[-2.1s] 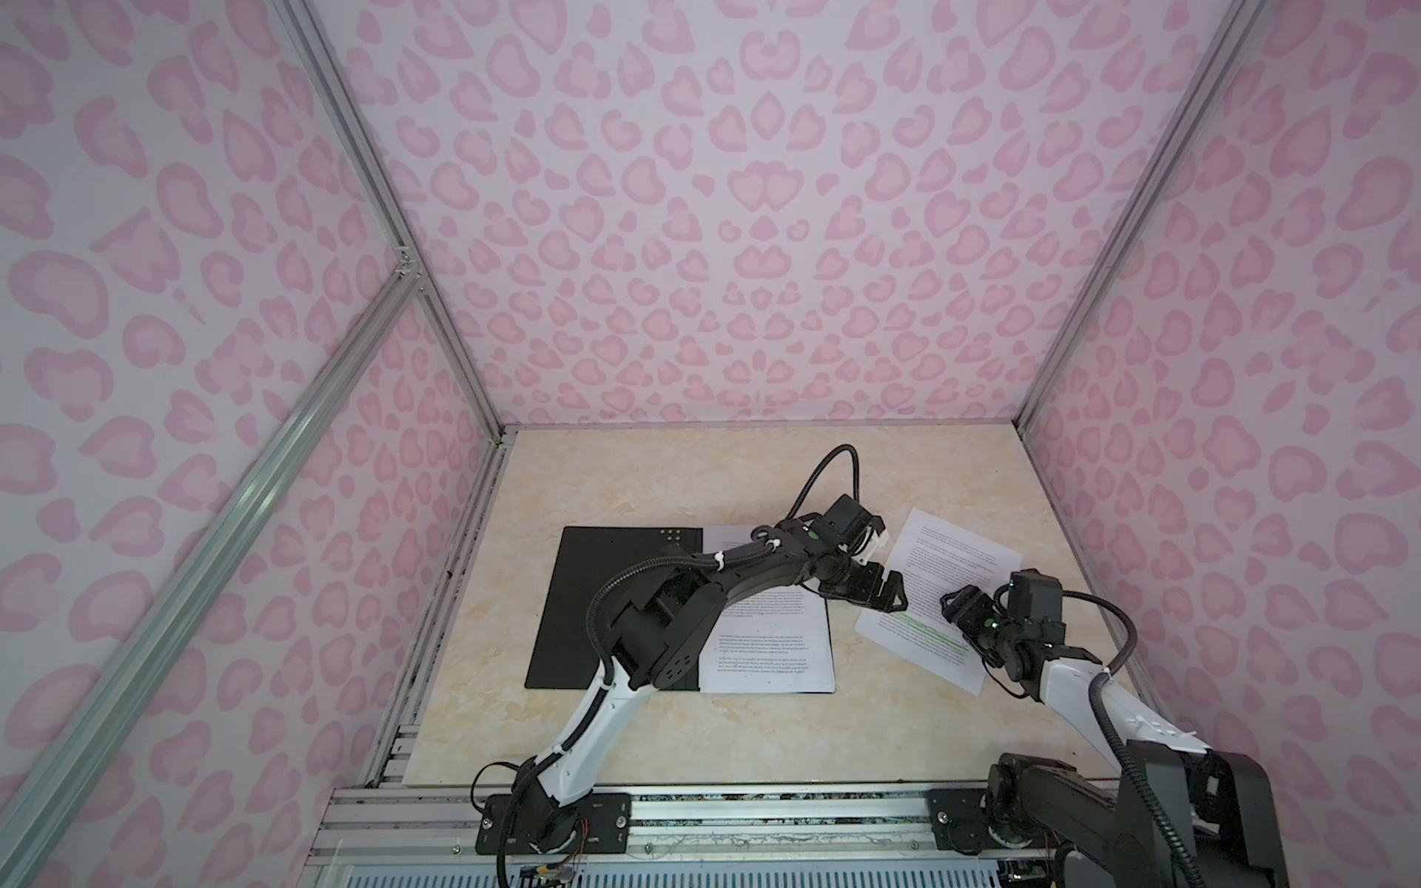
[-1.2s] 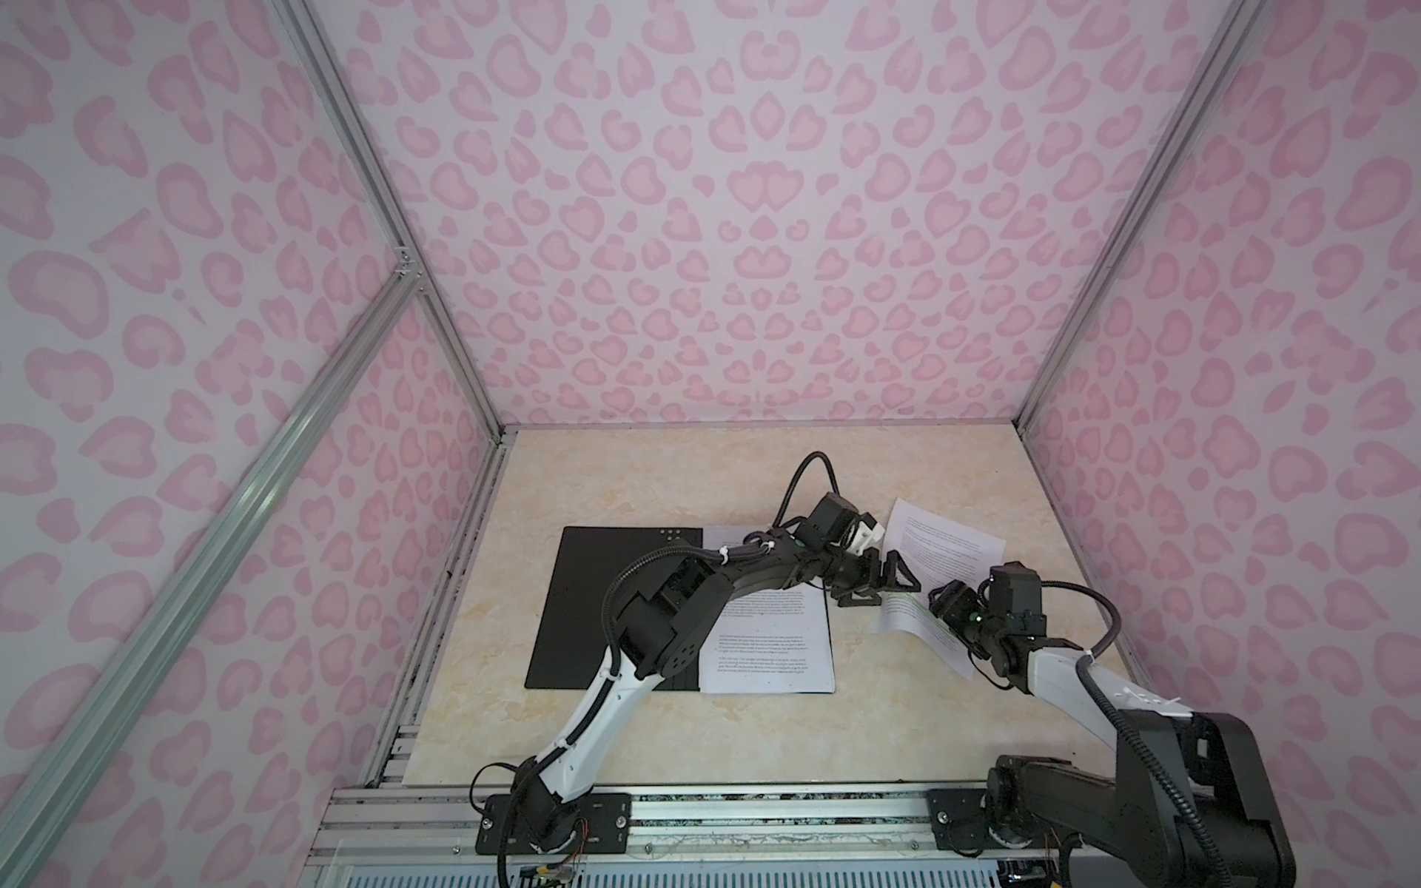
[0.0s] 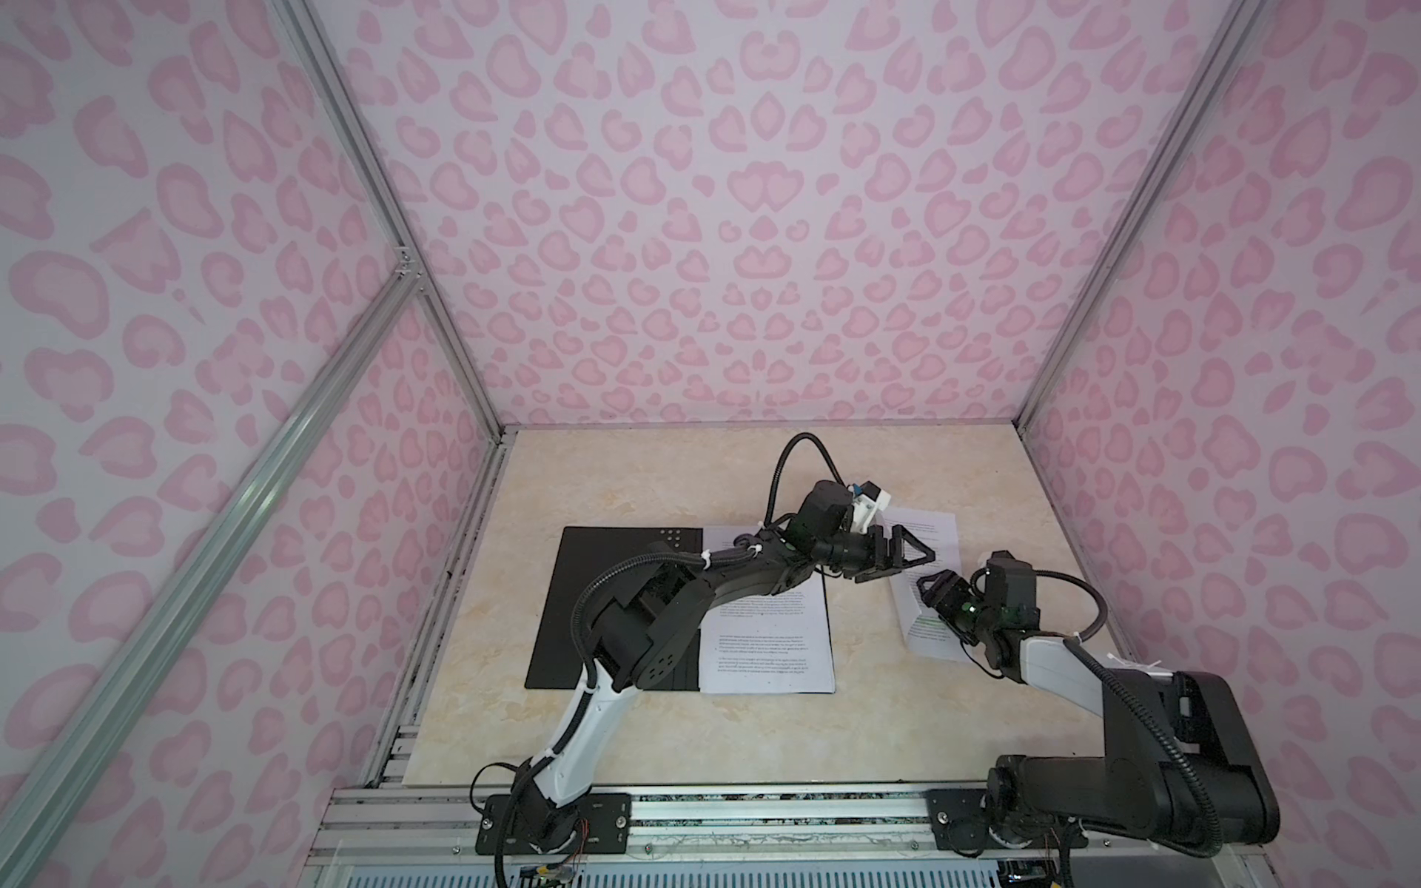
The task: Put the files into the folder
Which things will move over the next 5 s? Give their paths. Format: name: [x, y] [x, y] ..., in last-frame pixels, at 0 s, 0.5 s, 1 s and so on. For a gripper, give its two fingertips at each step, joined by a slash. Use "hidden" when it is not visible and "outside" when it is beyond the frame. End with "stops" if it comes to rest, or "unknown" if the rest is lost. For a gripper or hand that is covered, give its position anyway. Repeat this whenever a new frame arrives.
printed sheet with green highlight: [919, 584] [906, 579] [917, 582] [875, 588] [779, 522] [713, 574] [693, 601] [687, 607] [687, 608] [688, 607] [698, 599]
robot's left gripper: [904, 568]/[935, 557] [871, 593]/[901, 584] [885, 587]/[887, 587] [841, 601]/[842, 601] [758, 537]/[759, 537] [691, 604]/[692, 603] [660, 646]/[661, 645] [655, 648]/[656, 647] [656, 650]/[657, 649] [656, 650]/[658, 649] [643, 641]/[675, 625]
robot's right gripper: [919, 584]/[942, 608] [918, 584]/[941, 607] [914, 583]/[942, 610] [913, 581]/[946, 609] [900, 575]/[935, 598] [869, 577]/[904, 589] [763, 576]/[796, 573] [722, 588]/[752, 583] [713, 589]/[734, 588] [715, 586]/[726, 587] [722, 577]/[724, 577]

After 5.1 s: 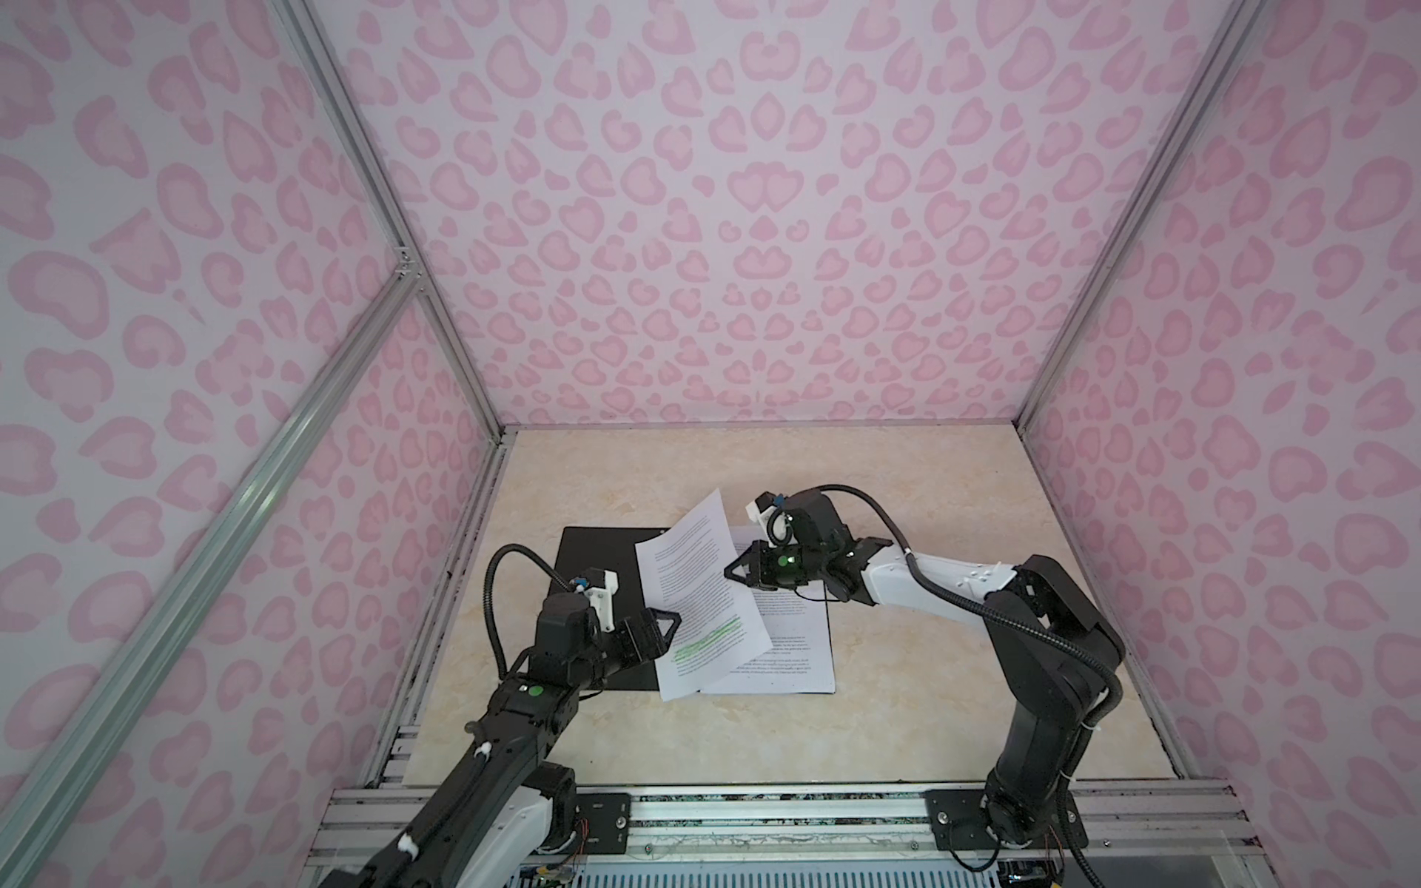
printed sheet with green highlight: [702, 597] [770, 566] [773, 599] stops
robot's right gripper: [725, 570]/[727, 571] [805, 555]/[807, 556] [813, 592]/[814, 593] [803, 594]/[805, 595] [802, 597]/[803, 597] [799, 593]/[822, 601] [804, 632]/[836, 639] [800, 644]/[835, 653] stops

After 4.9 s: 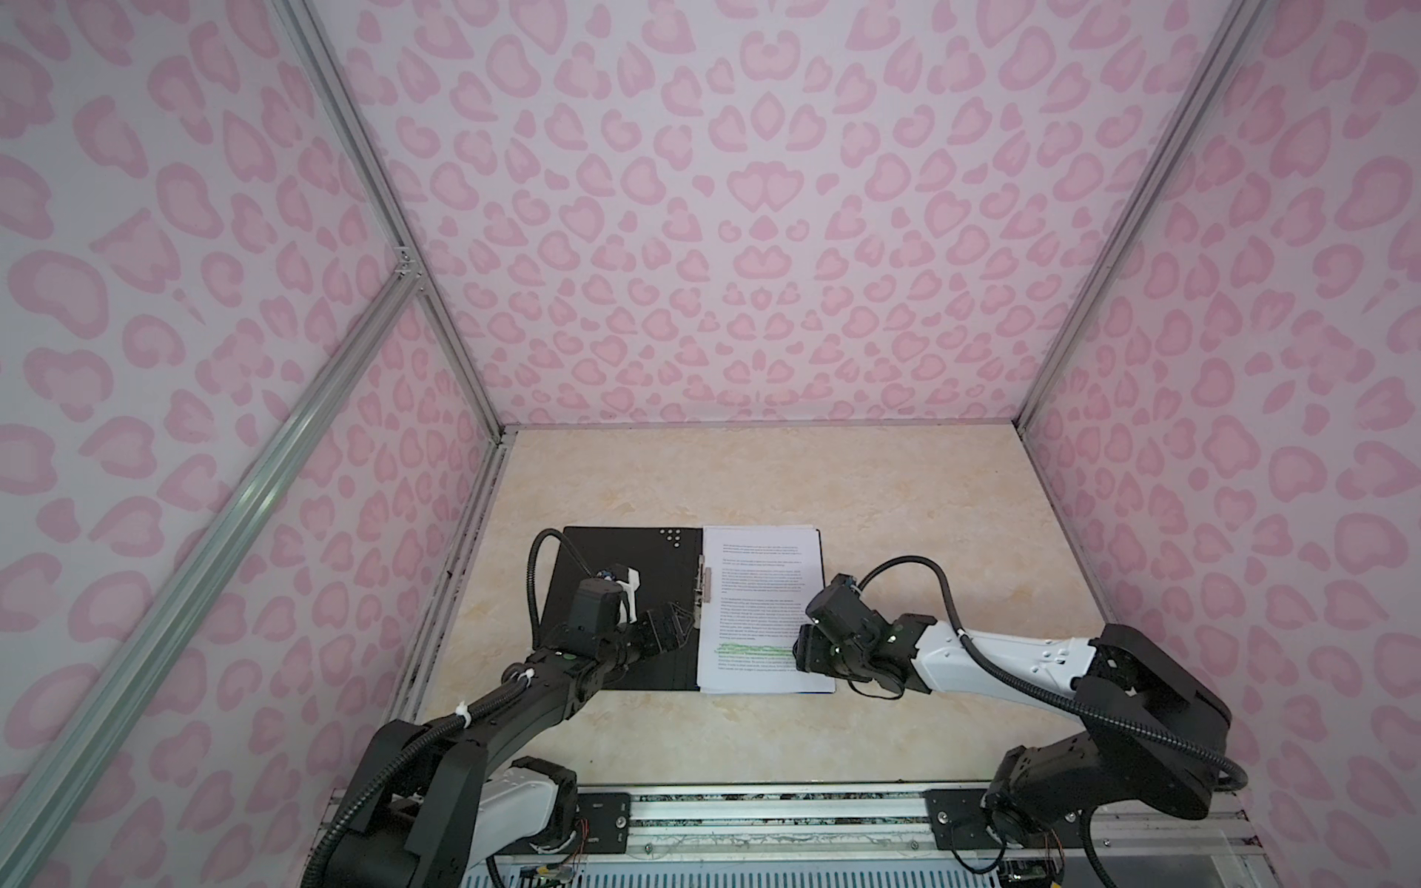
printed sheet with green highlight: [764, 606] [764, 606] [764, 606] [764, 606] [764, 606] [762, 604] [762, 604] [768, 602] [804, 591] stops
black clip folder: [684, 608] [684, 608] [684, 608] [684, 608] [684, 608] [684, 608] [684, 608] [690, 606] [731, 608] stops
stack of plain printed sheets: [766, 608] [766, 608] [766, 608] [766, 608] [766, 608] [764, 606] [764, 606] [770, 604] [804, 591] stops
robot's left gripper: [650, 639]/[692, 622] [651, 639]/[693, 622] [651, 639]/[693, 622] [652, 638]/[693, 621] [652, 638]/[693, 621] [652, 637]/[694, 620] [653, 641]/[695, 625] [686, 625]/[725, 607] [723, 622]/[763, 607] [700, 602]/[736, 581] [703, 597]/[738, 579]
robot's right gripper: [793, 650]/[831, 656] [793, 651]/[830, 655] [792, 652]/[830, 655] [791, 656]/[830, 656] [790, 658]/[829, 655] [785, 655]/[823, 651] [799, 621]/[850, 626] [829, 551]/[872, 568] [852, 545]/[891, 564] [826, 517]/[862, 533] [807, 512]/[842, 528]

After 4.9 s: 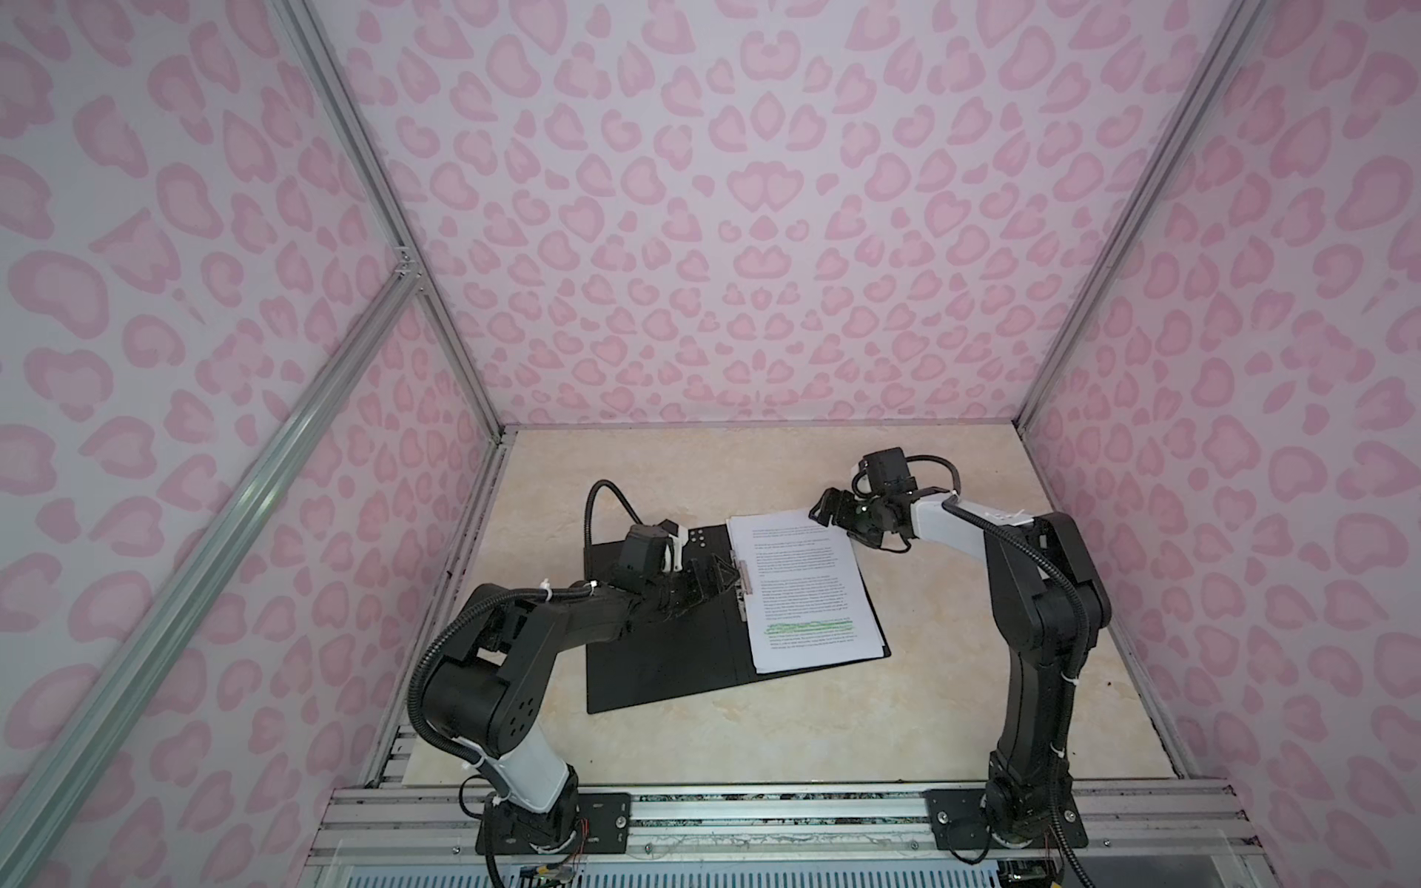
robot's left gripper: [703, 597]/[738, 579] [703, 597]/[738, 579] [702, 597]/[737, 578] [666, 606]/[702, 583] [657, 610]/[690, 582] [659, 607]/[692, 578] stops
robot's right gripper: [809, 514]/[844, 530] [799, 510]/[836, 523] [804, 510]/[846, 519] [726, 536]/[765, 535] [700, 549]/[736, 548] [695, 549]/[730, 548] [789, 534]/[830, 542] [854, 562]/[894, 580] [843, 587]/[881, 606] [839, 591]/[879, 608] [773, 556]/[813, 560]

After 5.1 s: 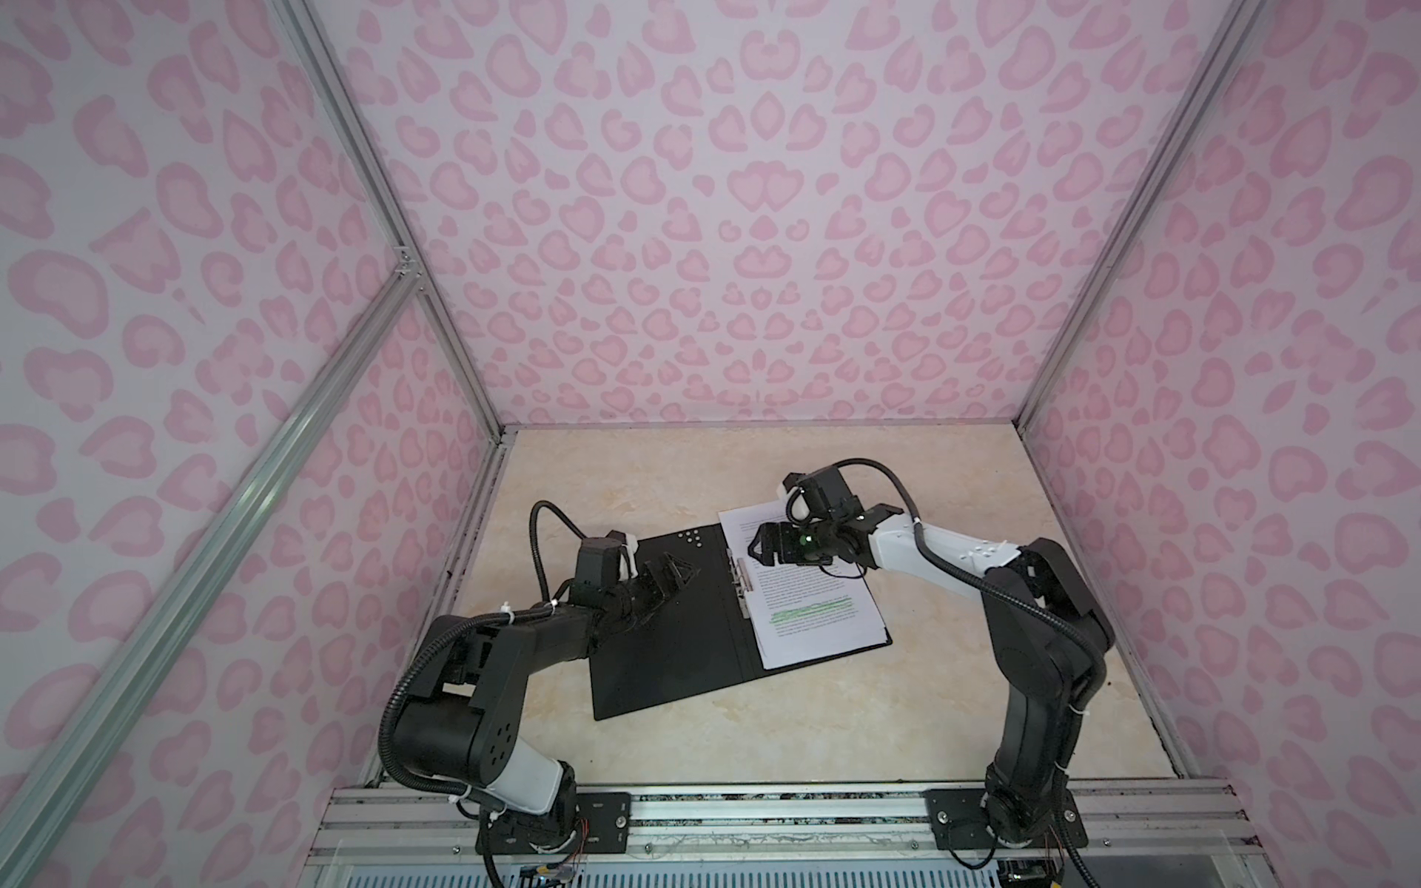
robot's right gripper: [748, 550]/[787, 550] [704, 548]/[738, 547] [695, 552]/[727, 552] [688, 555]/[718, 553] [712, 598]/[743, 595] [730, 573]/[765, 577] [738, 569]/[760, 581] [734, 495]/[761, 506] [764, 496]/[791, 493] [757, 490]/[783, 486] [741, 501]/[765, 496]

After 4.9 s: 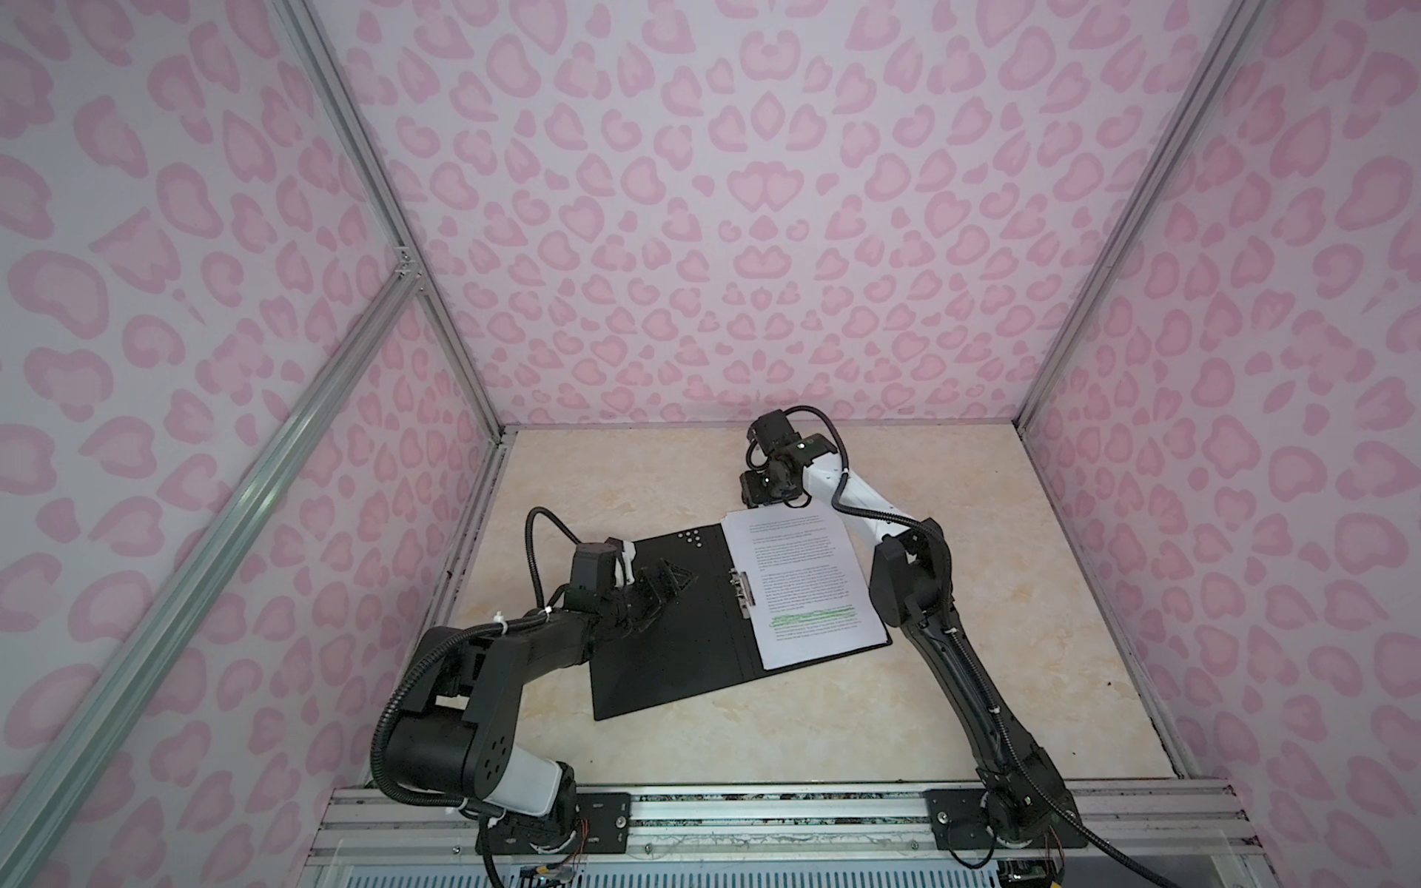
robot's right gripper: [743, 499]/[768, 494] [733, 508]/[757, 503] [729, 515]/[754, 511] [760, 498]/[794, 496] [846, 564]/[888, 577] [839, 585]/[876, 603] [835, 570]/[875, 584] [730, 582]/[761, 594] [726, 578]/[742, 590] stops

